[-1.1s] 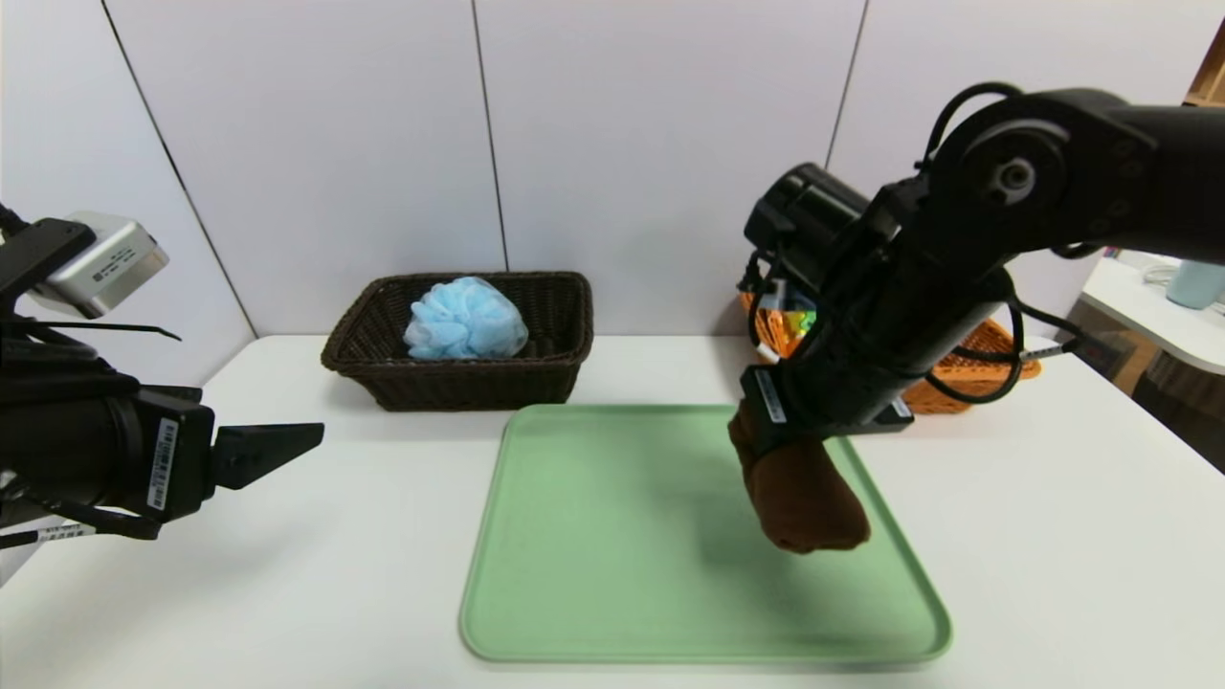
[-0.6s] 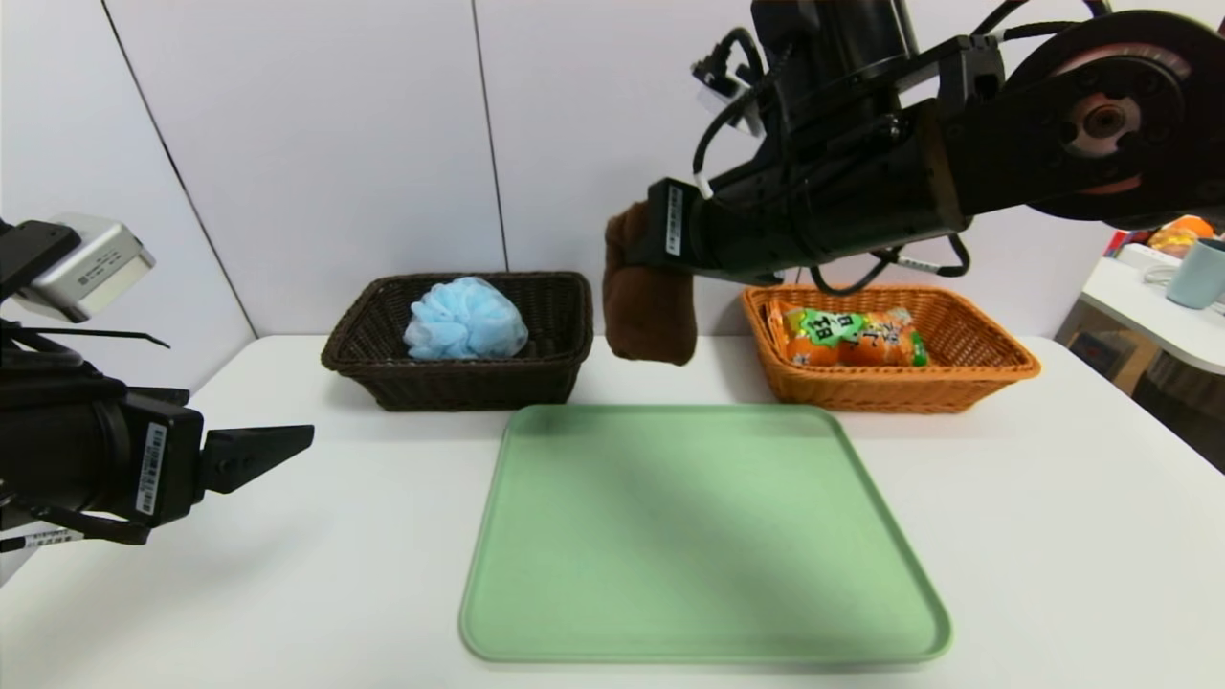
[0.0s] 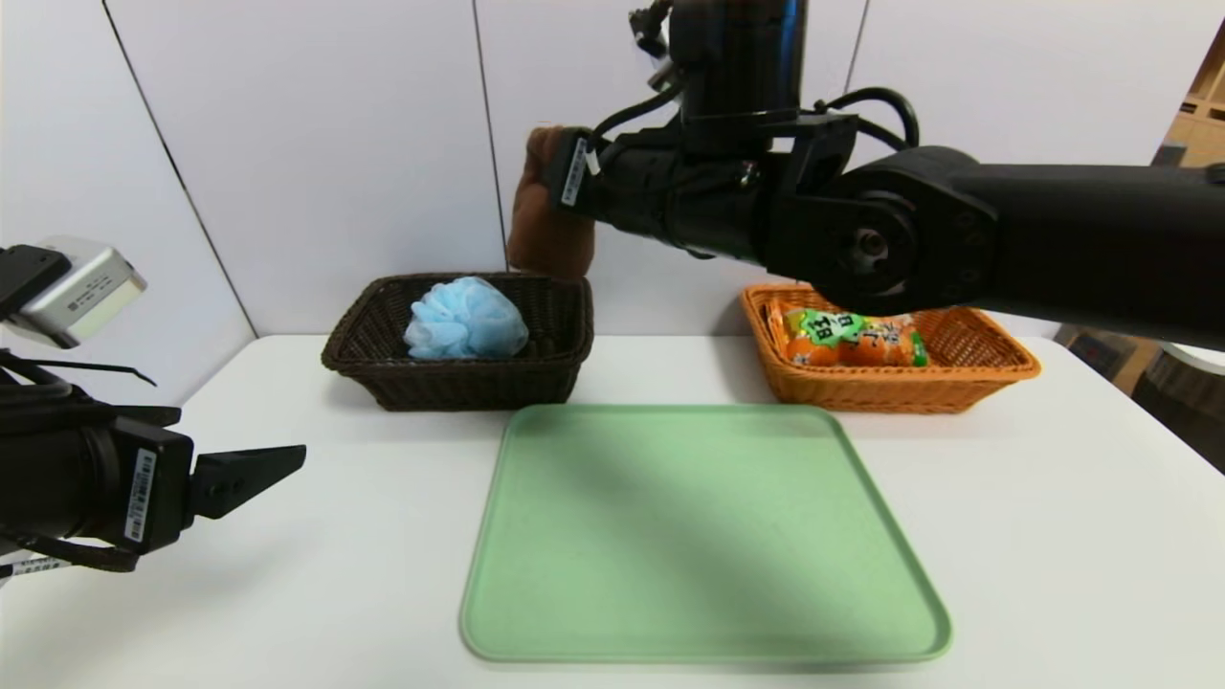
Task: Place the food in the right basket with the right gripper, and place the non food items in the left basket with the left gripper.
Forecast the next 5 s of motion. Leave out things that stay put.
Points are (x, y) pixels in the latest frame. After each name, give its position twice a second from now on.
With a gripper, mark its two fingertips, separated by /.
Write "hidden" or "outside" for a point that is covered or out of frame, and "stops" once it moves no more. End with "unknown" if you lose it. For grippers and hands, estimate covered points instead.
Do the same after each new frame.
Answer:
rolled brown towel: (551, 207) (533, 221) (535, 249) (538, 276) (534, 289) (536, 301) (536, 317) stops
robot's left gripper: (174, 399)/(298, 430) (179, 398)/(303, 429) (187, 401)/(310, 432) (193, 408)/(315, 441) (196, 409)/(318, 443) (202, 405)/(322, 439) (208, 401)/(328, 435) (198, 398)/(320, 431) (174, 379)/(301, 410) (163, 387)/(291, 417) (73, 387)/(217, 405)
robot's right gripper: (552, 144)/(571, 150) (532, 163)/(550, 167) (540, 212)/(556, 214) (531, 230)/(547, 231) (528, 241)/(543, 242) (508, 243)/(557, 246) (498, 244)/(566, 246) (513, 228)/(592, 226) (652, 203)/(744, 184) (940, 323)/(1049, 284) (1104, 397)/outside

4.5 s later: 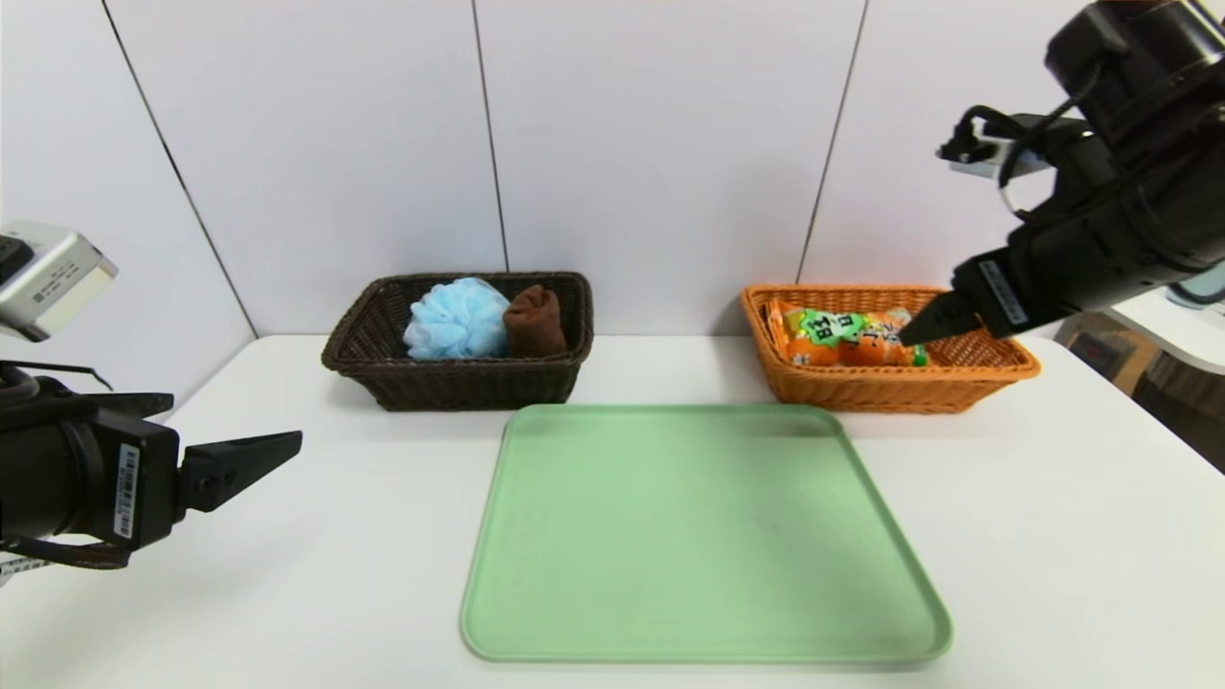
robot's left gripper: (165, 386)/(293, 416) (82, 387)/(224, 406) outside/(157, 405) outside/(95, 489) outside/(6, 575) outside outside outside outside outside outside
robot's right gripper: (925, 317)/(1032, 278) (1093, 392)/(1223, 352) outside outside outside outside outside (1178, 517)/outside outside outside outside

